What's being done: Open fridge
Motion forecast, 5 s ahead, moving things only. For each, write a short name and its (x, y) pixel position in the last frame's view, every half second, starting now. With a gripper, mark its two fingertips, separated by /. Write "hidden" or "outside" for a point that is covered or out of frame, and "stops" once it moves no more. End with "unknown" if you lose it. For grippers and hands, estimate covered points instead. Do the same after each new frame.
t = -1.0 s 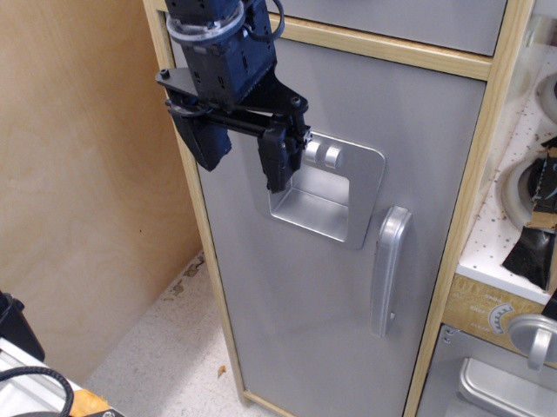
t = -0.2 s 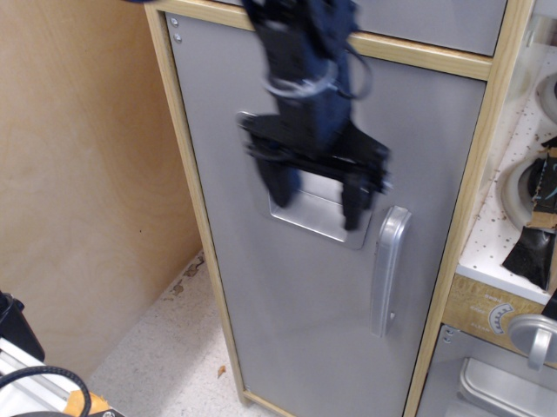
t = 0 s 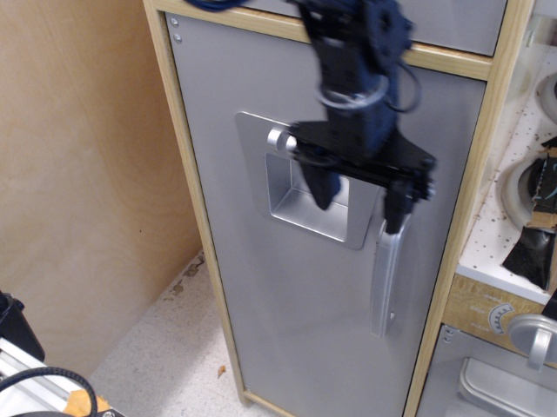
grey toy fridge door: (320, 224) (320, 224) (320, 224) (320, 224) (314, 232) (293, 246) (297, 244) (298, 243) (298, 243) (295, 245) (281, 251)
black robot gripper: (324, 208)/(393, 233) (360, 230)/(430, 252) (357, 245)/(424, 265) (367, 253)/(404, 265) (351, 278)/(383, 288) (318, 353)/(371, 369) (325, 412)/(413, 415) (426, 345)/(509, 379) (503, 293)/(555, 326) (446, 251)/(524, 293) (383, 273)/(453, 310)

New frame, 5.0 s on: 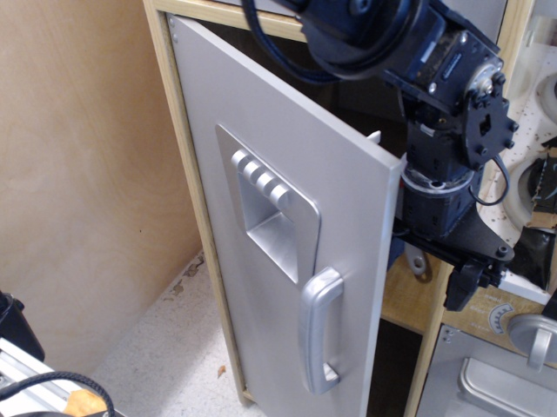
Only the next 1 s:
grey toy fridge door: (281, 251) (256, 259) (230, 262)
black robot gripper: (383, 273)/(453, 310) (333, 267)/(408, 298) (264, 215)/(333, 244)

